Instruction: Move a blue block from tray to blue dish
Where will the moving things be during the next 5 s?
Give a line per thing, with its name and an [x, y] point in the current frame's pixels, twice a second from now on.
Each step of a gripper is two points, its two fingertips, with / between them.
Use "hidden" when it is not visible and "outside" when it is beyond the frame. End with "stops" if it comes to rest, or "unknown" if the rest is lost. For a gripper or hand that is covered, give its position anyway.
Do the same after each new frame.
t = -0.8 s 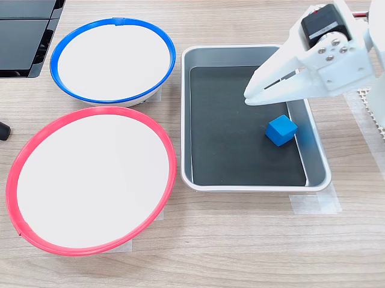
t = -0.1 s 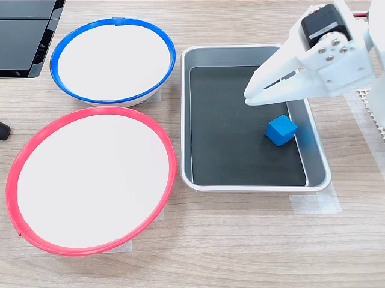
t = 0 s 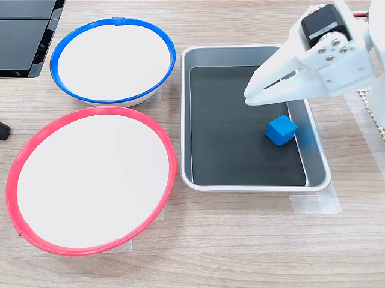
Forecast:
blue block: [282, 130] [282, 130] [282, 130] [282, 130] [282, 130] [250, 105] [168, 71] [109, 68] [101, 77] stops
white robot gripper: [245, 96]/[246, 103] [245, 97]/[246, 104] [255, 102]/[272, 97] [265, 106]/[297, 91] [265, 137]/[292, 117] [233, 112]/[261, 97] [154, 74]/[184, 66] outside [179, 46]/[180, 53] [241, 82]/[242, 88] [244, 82]/[245, 88]

